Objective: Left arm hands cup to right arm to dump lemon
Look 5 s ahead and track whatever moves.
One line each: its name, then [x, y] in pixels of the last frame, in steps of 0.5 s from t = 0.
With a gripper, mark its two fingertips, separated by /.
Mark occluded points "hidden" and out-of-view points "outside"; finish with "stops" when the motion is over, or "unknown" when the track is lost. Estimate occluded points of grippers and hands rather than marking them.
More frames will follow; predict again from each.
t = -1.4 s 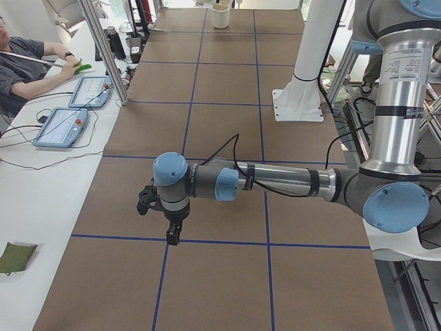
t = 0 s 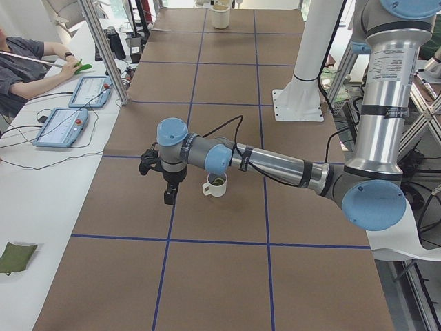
white mug: [216, 185] [216, 185] [216, 185] [216, 185] [216, 185] [217, 179] [208, 164] [190, 142] [173, 120] [176, 107] [179, 95]
robot's left gripper: [171, 205]/[179, 184] [203, 185]/[205, 167] [213, 191]/[213, 173] [212, 200]/[212, 182] [212, 197]/[213, 183] [212, 187]/[212, 186] [212, 166]/[212, 165] [193, 144]/[193, 143] [172, 120]/[172, 119] [174, 99]/[174, 99] [175, 86]/[175, 85]
robot's right gripper: [211, 5]/[208, 0] [211, 13]/[206, 9] [210, 13]/[205, 9] [209, 13]/[205, 8] [209, 13]/[205, 8] [209, 13]/[205, 8] [206, 12]/[201, 7] [198, 18]/[192, 13] [189, 35]/[181, 28] [194, 54]/[186, 47] [204, 64]/[194, 57]

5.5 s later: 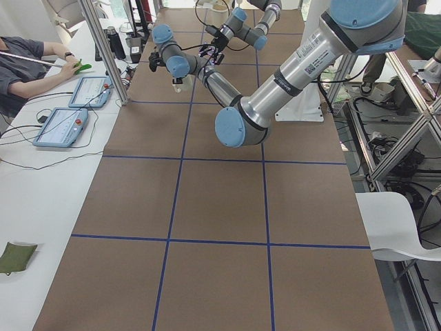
white mug: [183, 82] [188, 77] [194, 72] [196, 70] [197, 68] [199, 67] [199, 66] [198, 66] [197, 59] [198, 39] [204, 25]
robot's left gripper: [181, 83]/[181, 83] [187, 78]/[187, 78] [192, 72]/[192, 72] [194, 70]/[194, 69] [196, 69]/[196, 68] [198, 67]/[198, 66] [200, 66]/[200, 65] [200, 69]/[201, 55] [188, 70]/[189, 54] [180, 79]/[180, 63] [178, 84]/[178, 68]
robot's right gripper: [208, 69]/[198, 62] [205, 70]/[196, 62] [205, 70]/[195, 62] [205, 70]/[195, 61] [205, 70]/[195, 61] [205, 70]/[195, 62] [204, 70]/[195, 63] [204, 70]/[196, 63] [201, 66]/[193, 59] [201, 49]/[195, 41] [205, 26]/[202, 21]

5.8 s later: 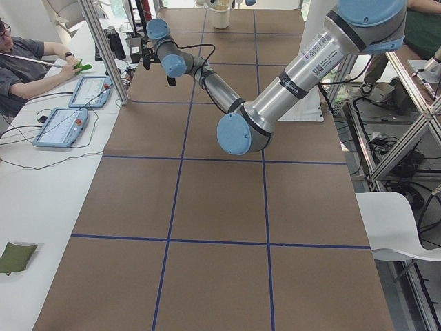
robot's right gripper: [211, 3]/[210, 2] [220, 2]/[220, 6] [221, 0]/[223, 7] outside/[223, 7] outside/[220, 5] outside/[218, 1] outside stops

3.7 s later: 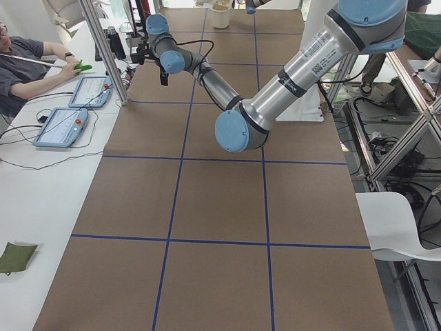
white mug: [220, 1] [220, 1] [220, 1] [220, 1] [220, 1] [220, 1] hidden hidden hidden [167, 12] hidden
robot's right gripper: outside outside outside outside outside/[220, 1] outside/[219, 3] outside outside [174, 15]/[173, 7] [172, 36]/[169, 25] [176, 50]/[173, 38]

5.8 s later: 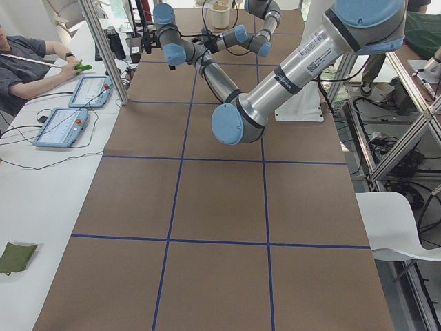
robot's left gripper: [172, 69]/[170, 52] [181, 68]/[180, 51] [187, 68]/[186, 53] [188, 66]/[187, 55] [190, 65]/[189, 56] [191, 64]/[191, 58] [192, 64]/[192, 60] [192, 63]/[192, 62] [187, 62]/[187, 61] [178, 58]/[178, 57] [154, 73]/[153, 72]

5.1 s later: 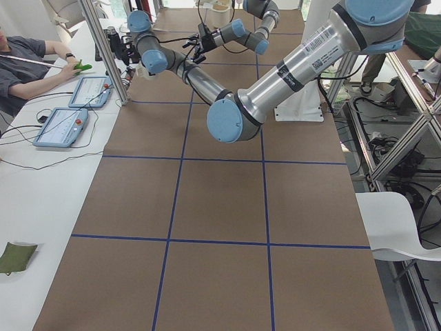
white mug: [147, 68] [141, 108] [135, 147] [153, 162] [178, 170] [202, 177] [211, 184] stops
robot's left gripper: [148, 78]/[148, 77] [127, 108]/[128, 107] [125, 152]/[126, 151] [158, 170]/[158, 169] [193, 176]/[193, 175] [206, 183]/[206, 182] [212, 189]/[212, 188] [212, 187]/[213, 179] [194, 182]/[200, 164] [155, 186]/[164, 168] [126, 221]/[139, 199]
robot's right gripper: [184, 60]/[181, 47] [177, 53]/[173, 43] [178, 38]/[177, 32] [181, 14]/[182, 8] [194, 2]/outside [207, 5]/outside [209, 8]/[208, 1] [209, 6]/[208, 0] [208, 1]/outside outside outside

